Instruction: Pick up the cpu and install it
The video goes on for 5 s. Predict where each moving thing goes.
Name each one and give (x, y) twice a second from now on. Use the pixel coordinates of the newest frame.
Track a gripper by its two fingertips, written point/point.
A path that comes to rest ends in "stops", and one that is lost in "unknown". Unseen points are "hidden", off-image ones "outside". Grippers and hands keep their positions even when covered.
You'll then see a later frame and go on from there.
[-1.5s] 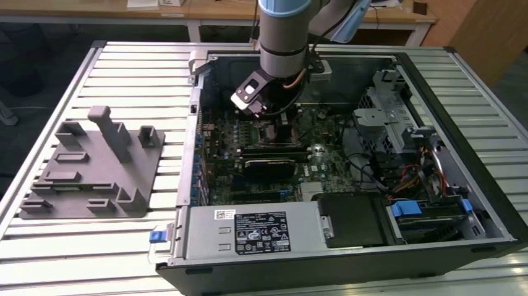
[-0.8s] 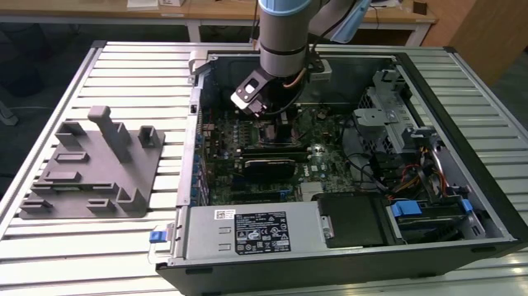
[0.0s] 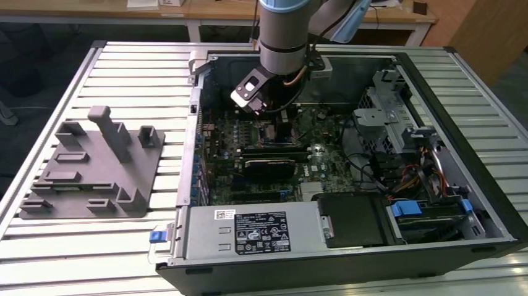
gripper: (279, 141)/(276, 124) (279, 141)/(276, 124) (279, 141)/(276, 124) (279, 140)/(276, 123) (279, 139)/(276, 122) (279, 138)/(276, 121) (279, 137)/(276, 121) (279, 134)/(277, 125) (278, 131)/(277, 128) stops

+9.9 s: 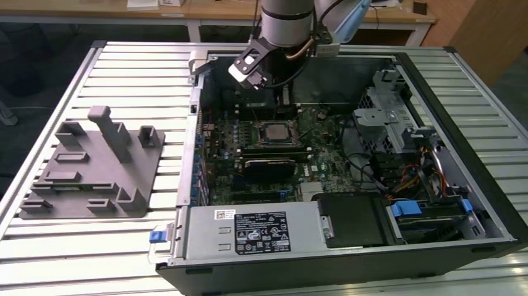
gripper: (279, 117)/(279, 117) (280, 116)/(280, 116) (280, 116)/(280, 116) (280, 115)/(280, 115) (280, 113)/(280, 113) (280, 112)/(280, 111) (280, 110)/(280, 110) (281, 108)/(281, 108) (281, 107)/(281, 107) (284, 107)/(284, 107) (290, 107)/(290, 107)

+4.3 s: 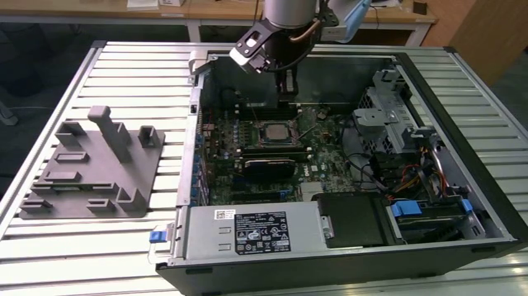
gripper: (282, 107)/(282, 107) (287, 107)/(287, 107) (293, 107)/(293, 107) (296, 107)/(296, 107) (300, 108)/(300, 108) (306, 109)/(306, 108) (312, 110)/(312, 109) (318, 110)/(318, 110) (322, 111)/(322, 111) (325, 114)/(325, 113) (324, 116)/(324, 116)

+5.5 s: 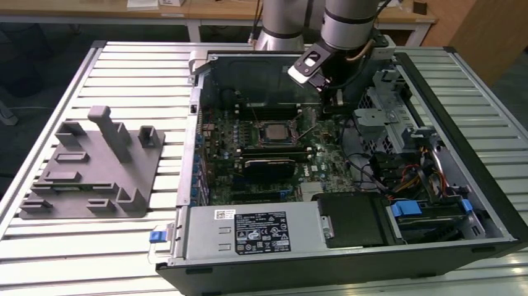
metal CPU socket retention plate: (304, 125) (302, 124) (301, 124) (300, 123) (297, 122) (293, 121) (288, 122) (285, 125) (281, 128) (278, 131) (277, 132)
gripper: (323, 118)/(323, 118) (323, 118)/(323, 118) (320, 118)/(320, 118) (314, 118)/(314, 118) (308, 118)/(308, 118) (302, 118)/(302, 118) (294, 118)/(294, 118) (288, 118)/(288, 118) (286, 119)/(286, 119) (286, 121)/(286, 120) (282, 122)/(282, 122)

